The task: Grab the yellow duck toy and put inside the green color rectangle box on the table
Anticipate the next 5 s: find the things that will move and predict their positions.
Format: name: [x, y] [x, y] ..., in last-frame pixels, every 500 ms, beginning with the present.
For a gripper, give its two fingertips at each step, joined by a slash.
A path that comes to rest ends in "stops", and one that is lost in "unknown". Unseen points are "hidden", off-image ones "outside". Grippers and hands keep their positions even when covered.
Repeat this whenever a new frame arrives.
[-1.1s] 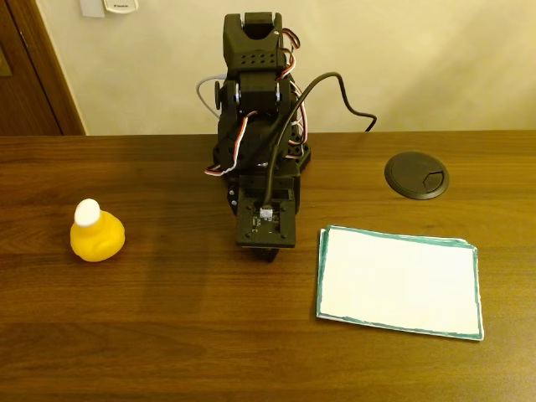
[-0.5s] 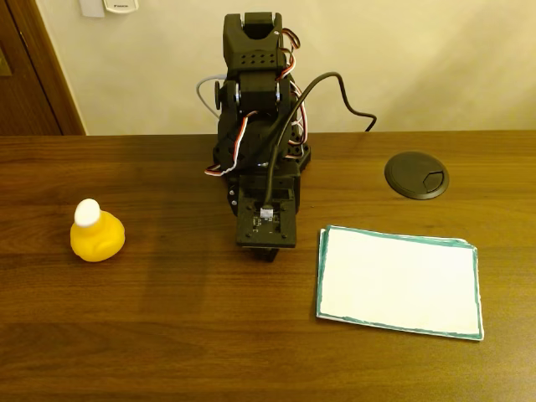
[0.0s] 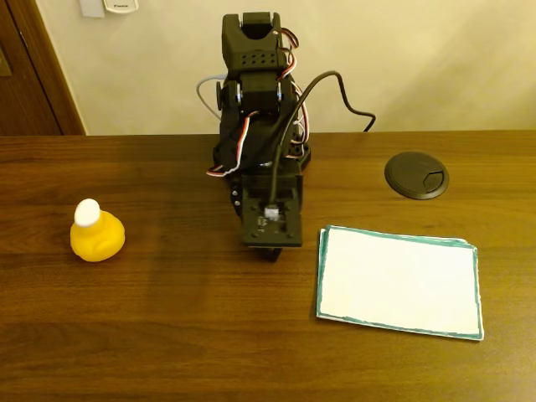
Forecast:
yellow rubber duck: [97, 232] [97, 232] [97, 232] [97, 232] [147, 226] [196, 221] [263, 218] [380, 235] [424, 267] [418, 280] [417, 282]
gripper: [269, 252]/[269, 252] [280, 234]/[248, 236] [182, 213]/[116, 198] [105, 224]/[61, 190] [99, 248]/[74, 216] [109, 240]/[105, 234] [275, 216]/[265, 216] [407, 232]/[400, 236] [454, 262]/[448, 267] [438, 263]/[397, 290] [337, 247]/[324, 250]

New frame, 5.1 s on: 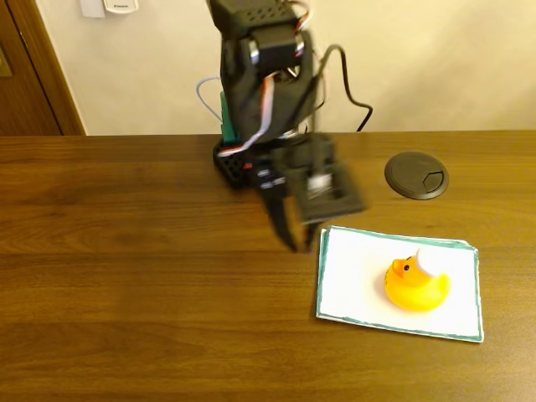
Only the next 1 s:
gripper: [307, 253]/[304, 254] [243, 254]/[243, 254] [268, 253]/[268, 253]

